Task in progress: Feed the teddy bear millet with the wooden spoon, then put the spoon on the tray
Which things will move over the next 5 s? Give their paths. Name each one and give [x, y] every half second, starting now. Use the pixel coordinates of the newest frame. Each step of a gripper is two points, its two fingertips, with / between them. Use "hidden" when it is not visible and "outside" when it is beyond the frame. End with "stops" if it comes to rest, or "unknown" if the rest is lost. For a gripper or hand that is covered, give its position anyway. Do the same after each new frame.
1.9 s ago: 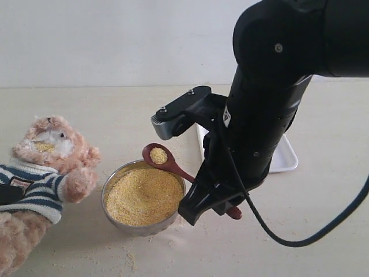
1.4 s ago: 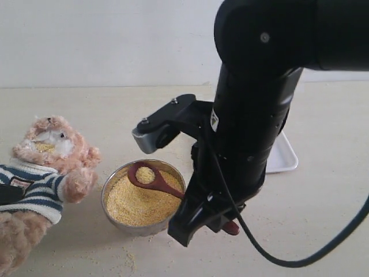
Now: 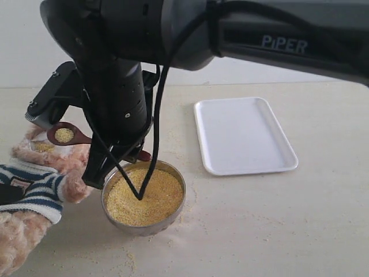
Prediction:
dark red wooden spoon: [94, 141] [89, 140] [86, 140] [81, 141] [82, 145] [88, 136] [84, 140] hidden hidden hidden [153, 153]
robot's right gripper: [130, 162]/[135, 151] [126, 160]/[131, 149] [123, 155]/[127, 144] [113, 160]/[116, 148] [117, 158]/[121, 147] [124, 153]/[128, 141] [120, 149]/[121, 137] [126, 137]/[126, 125] [117, 125]/[116, 113] [116, 130]/[115, 118] [135, 139]/[141, 127]

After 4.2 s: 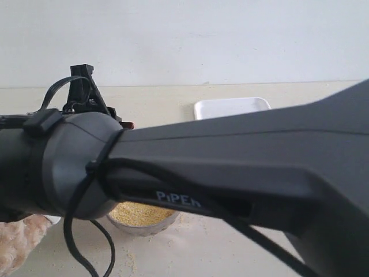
dark red wooden spoon: [89, 133] hidden [153, 153] [194, 158] hidden hidden hidden hidden hidden [167, 202] [183, 210]
robot's right gripper: [118, 134]/[117, 122] [113, 137]/[115, 124] [181, 162]/[186, 149] [233, 186]/[235, 173] [212, 166]/[209, 154] [209, 165]/[205, 154] [210, 185]/[207, 173] [213, 206]/[212, 194] [190, 203]/[190, 190] [198, 208]/[201, 195] [209, 227]/[214, 214]

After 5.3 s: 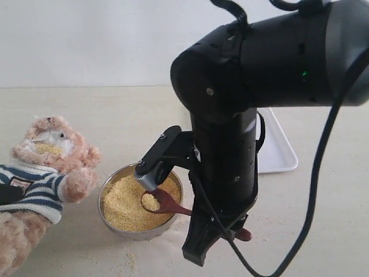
dark red wooden spoon: [192, 214] [185, 215] [173, 203] [157, 182] [141, 161] [123, 153] [106, 149] [89, 145] [94, 143] [88, 133] hidden
robot's right gripper: [224, 240]/[229, 228] [215, 244]/[221, 232] [213, 239]/[219, 227] [216, 229]/[222, 217] [178, 193]/[184, 180] [150, 174]/[157, 161] [135, 165]/[140, 153] [125, 163]/[129, 151] [129, 158]/[133, 147] [118, 144]/[120, 132] [114, 142]/[115, 130]

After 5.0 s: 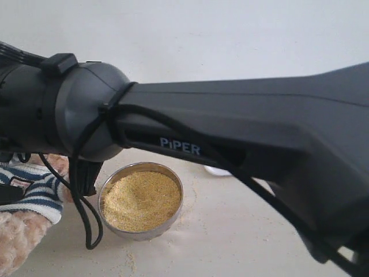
dark red wooden spoon: hidden hidden hidden hidden hidden hidden [204, 110] [260, 95] [249, 106] [243, 118] [242, 131]
robot's right gripper: [114, 142]/[115, 130] [111, 134]/[112, 122] [117, 141]/[118, 130] [115, 140]/[115, 129] [113, 136]/[112, 124] [138, 118]/[141, 107] [219, 141]/[228, 133] [271, 120]/[282, 118] [241, 133]/[250, 131] [246, 147]/[255, 145] [245, 157]/[253, 156]

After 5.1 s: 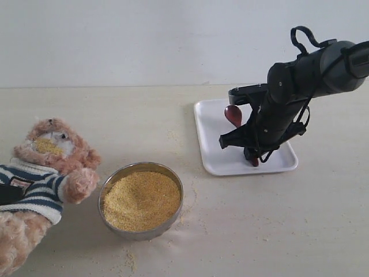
dark red wooden spoon: [242, 133] [233, 135] stops
teddy bear in striped sweater: [35, 189] [35, 189] [35, 189] [35, 189] [35, 189] [35, 189] [35, 189] [35, 189] [35, 186] [35, 175] [34, 175]
robot's left gripper: [19, 209]/[26, 196] [19, 209]/[26, 196] [19, 209]/[26, 196] [19, 209]/[26, 196] [19, 209]/[26, 196] [19, 209]/[26, 196] [19, 209]/[26, 196] [19, 209]/[26, 196] [19, 209]/[26, 196] [22, 192]/[26, 177] [19, 199]/[26, 184]
robot's right gripper: [245, 156]/[253, 155] [237, 146]/[257, 143] [279, 131]/[281, 131] [339, 145]/[341, 145] outside outside outside outside stops

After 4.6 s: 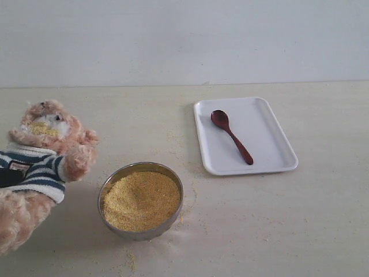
teddy bear in striped sweater: [35, 172] [33, 176] [30, 168] [43, 163] [47, 161] [52, 159] [49, 162] [48, 167] [49, 170] [51, 173] [52, 174]
robot's left gripper: [22, 193]/[27, 178] [19, 197]/[25, 183] [15, 188]/[21, 174] [38, 176]/[47, 164] [47, 166]/[55, 155] [51, 169]/[63, 154] [43, 167]/[52, 149] [38, 181]/[52, 160] [39, 183]/[52, 162] [25, 181]/[41, 151] [13, 194]/[30, 159]

